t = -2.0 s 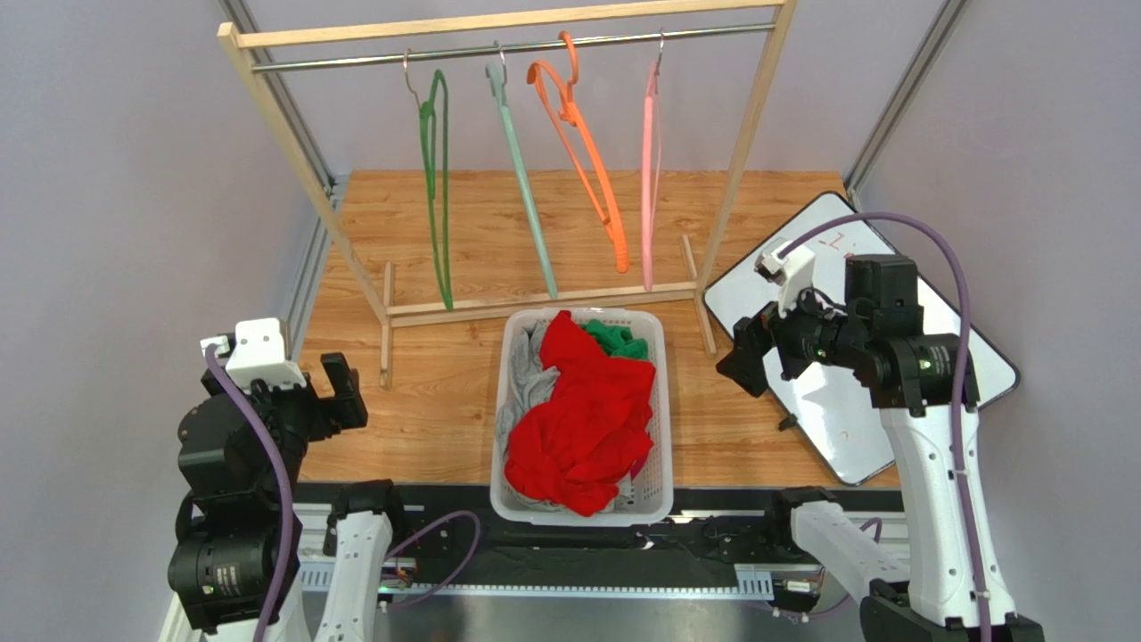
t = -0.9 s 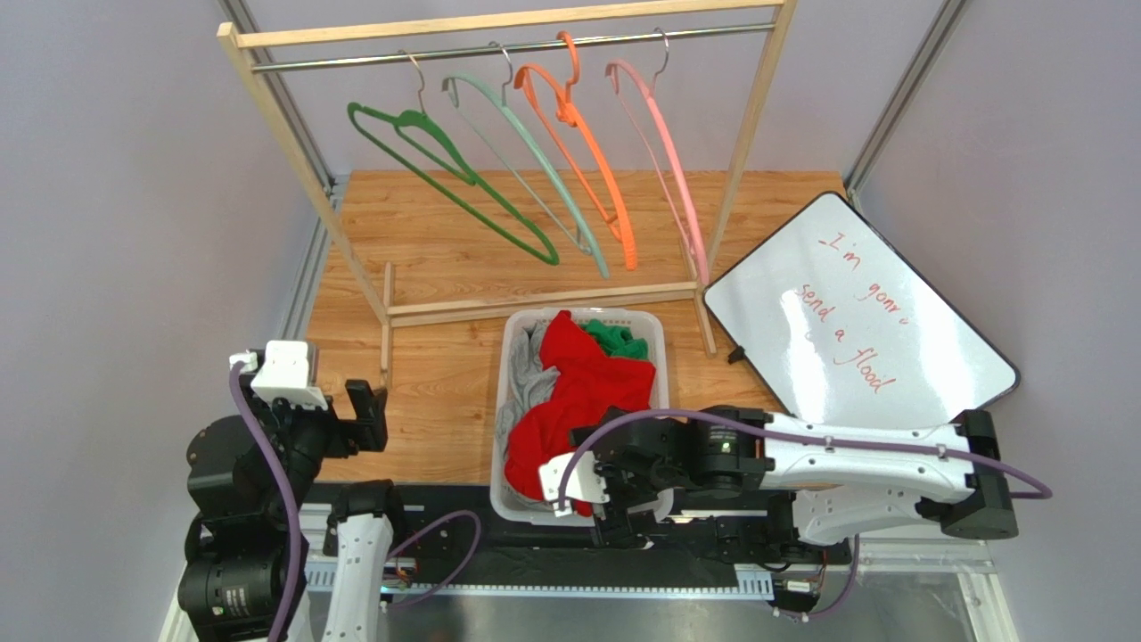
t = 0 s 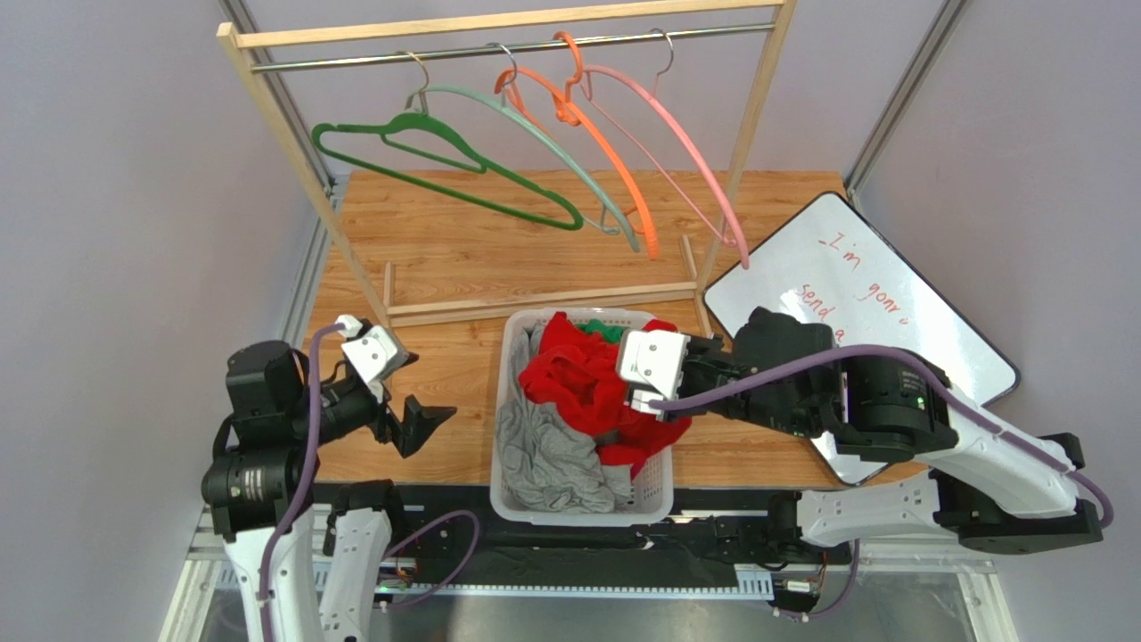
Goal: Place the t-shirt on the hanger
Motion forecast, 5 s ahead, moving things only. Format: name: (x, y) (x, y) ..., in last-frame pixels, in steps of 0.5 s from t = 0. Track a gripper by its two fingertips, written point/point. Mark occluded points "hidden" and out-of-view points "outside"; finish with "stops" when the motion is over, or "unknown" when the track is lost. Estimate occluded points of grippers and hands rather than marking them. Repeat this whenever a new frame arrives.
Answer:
red t-shirt: (601, 383) (599, 385) (589, 349) (545, 392) (538, 415) (540, 424) (539, 426) (548, 390) (565, 314) (572, 335) (572, 407)
pink hanger: (674, 146) (669, 137) (676, 139) (666, 135) (666, 136) (662, 137) (662, 136) (661, 130) (653, 133) (658, 136) (669, 143)
robot's left gripper: (418, 358)/(454, 405) (499, 349)/(513, 409) (513, 322)/(513, 322) (433, 328)/(433, 328) (468, 391)/(468, 391) (453, 397)/(453, 397) (428, 406)/(428, 406) (431, 361)/(431, 361) (434, 232)/(434, 232) (424, 295)/(424, 295) (487, 395)/(487, 395)
robot's right gripper: (629, 354)/(629, 354) (619, 328)/(619, 328) (635, 288)/(635, 288) (639, 315)/(647, 296) (650, 438)/(655, 388) (606, 421)/(609, 380) (574, 402)/(574, 379) (605, 309)/(605, 309) (671, 208)/(671, 208) (709, 287)/(709, 287) (680, 391)/(680, 391)

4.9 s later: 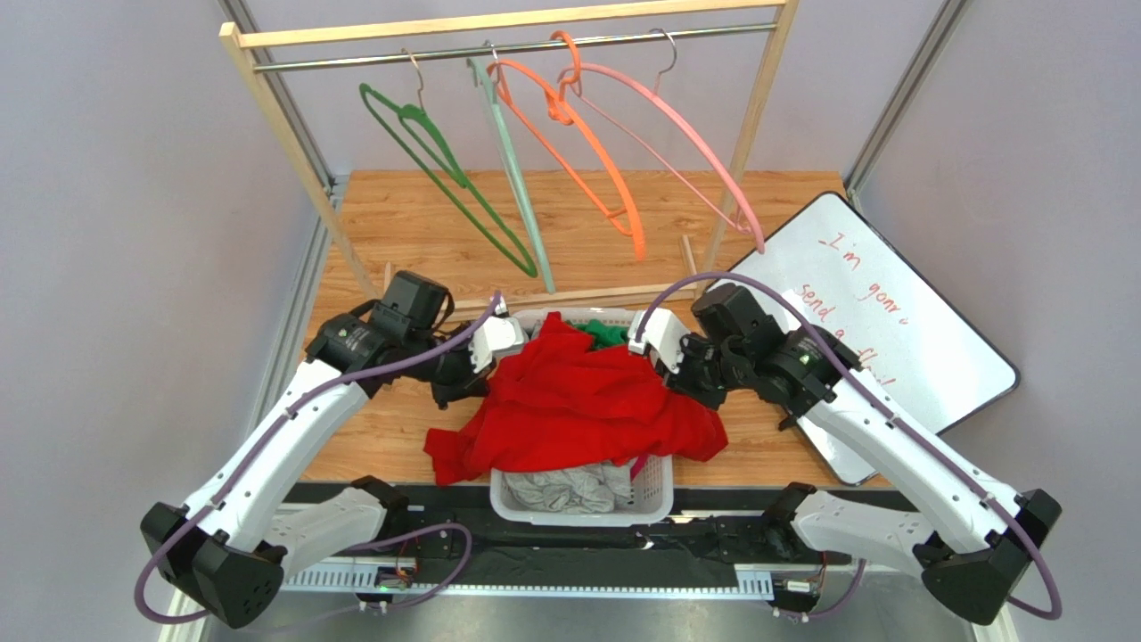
pink hanger: (670, 143) (663, 143) (661, 143) (665, 145) (668, 146) (663, 140) (663, 135) (651, 108) (693, 184) (728, 349) (708, 403)
robot's left gripper: (487, 394)/(487, 394) (479, 404)/(483, 423) (472, 348)/(488, 404) (466, 310)/(487, 370) (456, 298)/(483, 356) (455, 293)/(483, 350) (450, 289)/(480, 345) (448, 290)/(479, 346) (465, 317)/(488, 372) (493, 380)/(498, 428) (506, 456)/(483, 498)
robot's right gripper: (678, 388)/(678, 388) (678, 426)/(694, 383) (707, 390)/(738, 327) (664, 165)/(734, 122) (669, 145)/(707, 124) (667, 140)/(669, 139) (669, 143)/(671, 142) (667, 127)/(670, 126) (717, 205)/(720, 203) (769, 381)/(771, 378) (755, 424)/(756, 421)

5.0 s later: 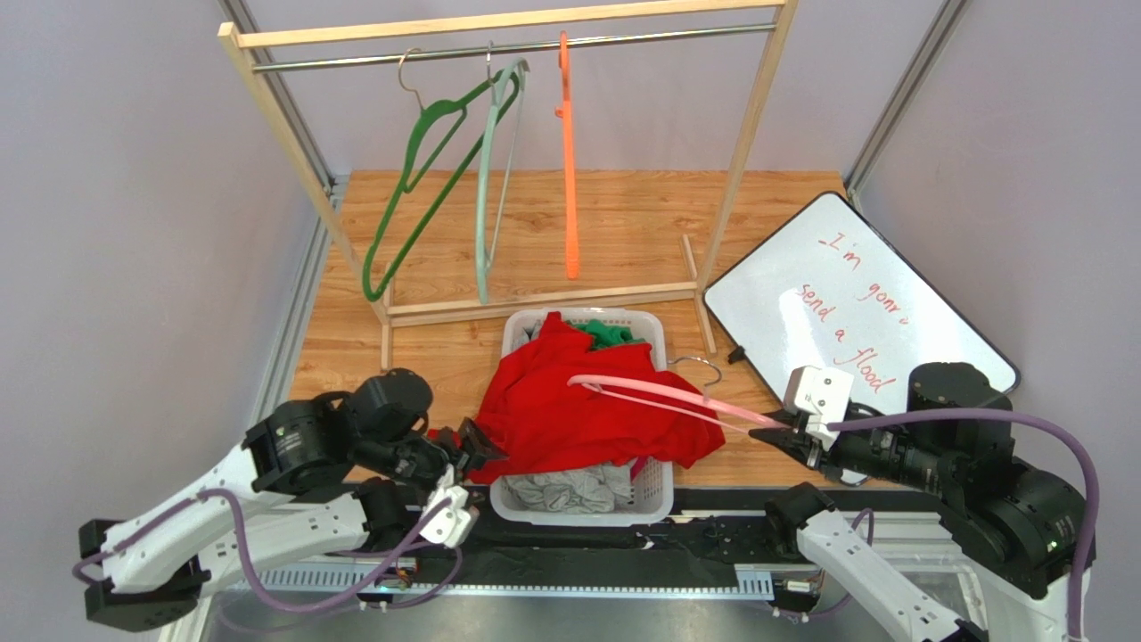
pink hanger: (706, 407) (701, 407) (700, 406) (688, 405) (683, 412) (678, 417) (684, 422) (681, 413) (671, 394) stops
robot's left gripper: (508, 458)/(485, 497) (512, 447)/(512, 447) (499, 383)/(499, 383) (487, 369)/(498, 385) (481, 391)/(489, 418) (505, 409)/(507, 429) (507, 382)/(510, 393) (508, 383)/(508, 383) (510, 379)/(510, 379) (509, 373)/(514, 389) (507, 361)/(518, 391)
robot's right gripper: (753, 425)/(754, 421) (745, 421)/(746, 417) (741, 418)/(742, 415) (742, 417)/(743, 413) (733, 422)/(734, 418) (732, 426)/(732, 422) (728, 430)/(728, 427) (727, 425)/(727, 422) (704, 399)/(705, 396) stops

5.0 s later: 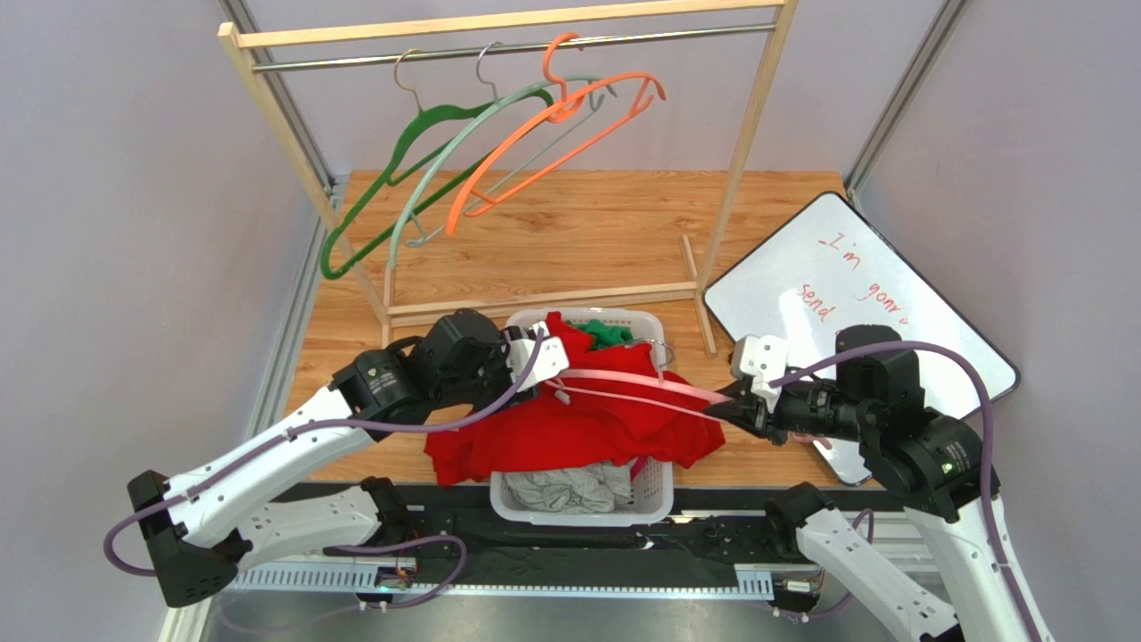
pink hanger: (669, 394) (669, 396) (669, 398) (669, 398) (668, 397) (658, 392) (640, 388) (615, 382) (584, 383) (565, 383) (557, 397)
robot's left gripper: (507, 361)/(518, 391) (512, 350)/(525, 383) (517, 369)/(517, 369) (513, 376)/(513, 377) (506, 368)/(511, 382) (518, 365)/(518, 365) (516, 360)/(516, 360) (532, 352)/(532, 352) (540, 356)/(540, 356) (504, 357)/(509, 390) (516, 355)/(516, 411)
robot's right gripper: (705, 404)/(706, 401) (706, 407)/(707, 404) (707, 409)/(708, 406) (706, 410)/(706, 407) (706, 411)/(707, 407) (695, 404)/(696, 401) (677, 400)/(678, 397) (647, 389)/(648, 386) (606, 389)/(606, 386) (586, 389)/(586, 387) (576, 406)/(576, 403)

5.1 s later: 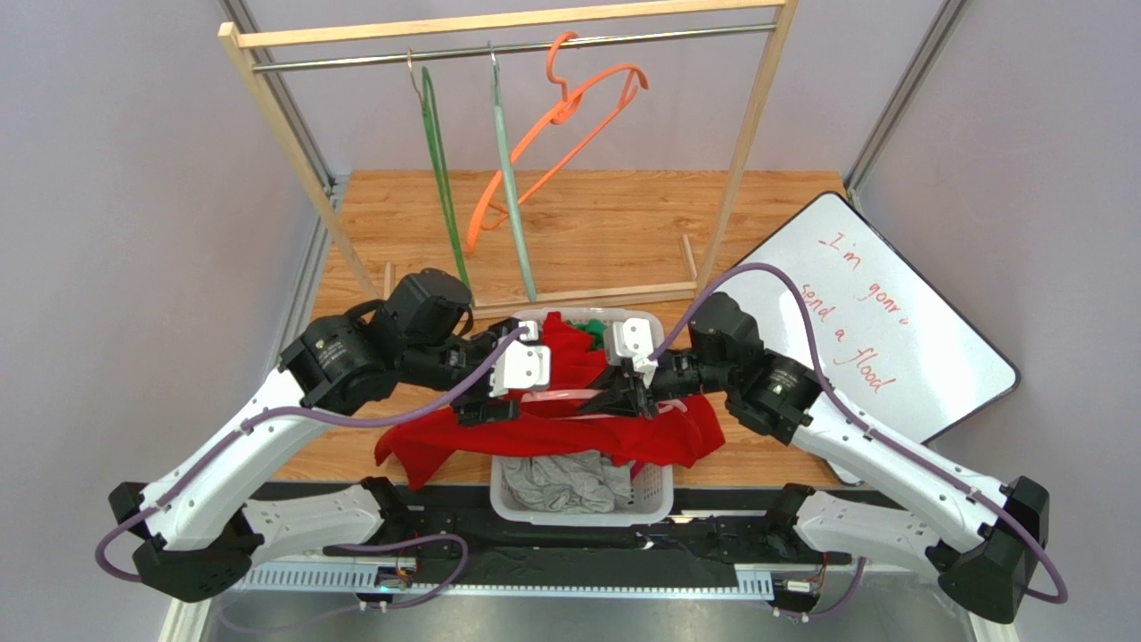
pink hanger: (556, 399) (542, 382) (538, 364) (531, 360) (531, 348) (541, 347) (547, 370) (528, 378) (529, 358) (525, 348) (521, 345)
robot's left gripper: (522, 368)/(520, 415) (526, 392)/(526, 394) (530, 375)/(531, 378) (529, 368)/(531, 371) (525, 354)/(526, 357) (517, 360)/(518, 363) (505, 389)/(505, 393) (499, 392)/(499, 395) (515, 365)/(517, 368) (521, 352)/(523, 355) (519, 351)/(521, 353)
robot's right gripper: (576, 405)/(575, 402) (608, 407)/(621, 351) (631, 404)/(649, 377) (611, 399)/(637, 370) (639, 385)/(647, 378) (673, 368)/(673, 368) (682, 355)/(682, 355) (684, 356)/(684, 356) (655, 365)/(676, 353) (598, 373)/(629, 359) (589, 363)/(618, 355)

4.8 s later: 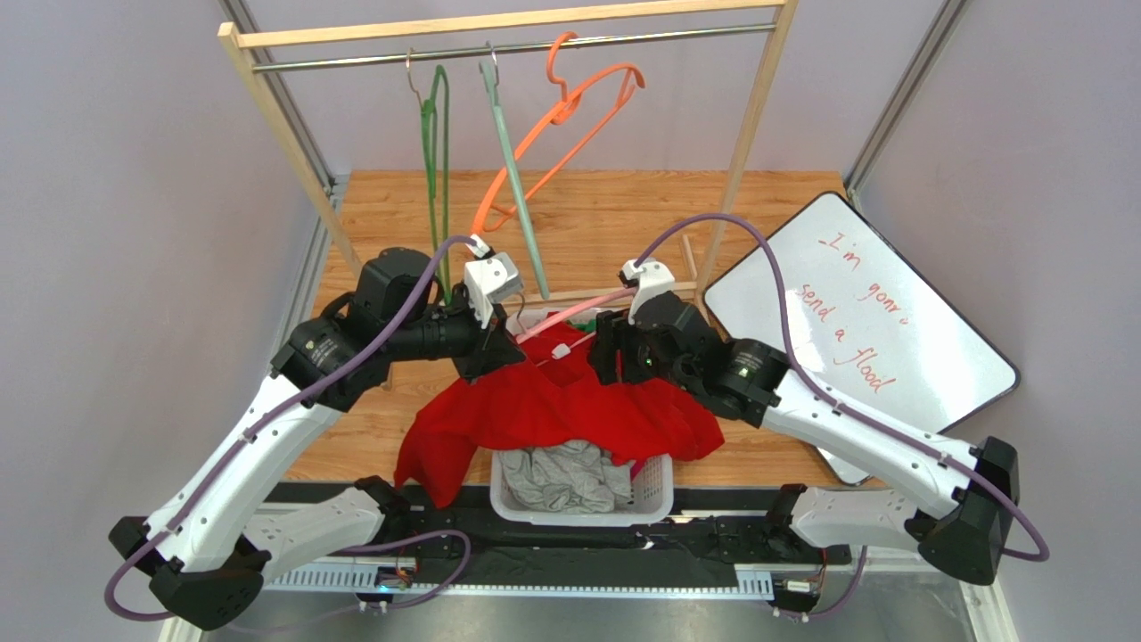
pink hanger: (524, 344) (518, 346) (517, 348) (517, 348) (517, 349) (536, 348) (549, 369) (548, 369) (544, 371) (551, 366) (554, 369)
robot's left gripper: (522, 350)/(524, 353) (516, 350)/(518, 353) (513, 351)/(515, 354) (514, 351)/(516, 354) (516, 351)/(518, 354) (514, 352)/(515, 355) (518, 383)/(519, 386) (513, 378)/(514, 381) (529, 379)/(530, 382) (536, 370)/(537, 374) (543, 375)/(543, 379)
robot's right gripper: (590, 359)/(622, 349) (607, 367)/(619, 363) (630, 381)/(638, 378) (617, 375)/(627, 372) (610, 376)/(615, 374) (666, 352)/(666, 352) (678, 350)/(678, 350) (691, 343)/(691, 343) (655, 341)/(655, 341) (629, 372)/(643, 337) (594, 382)/(600, 330)

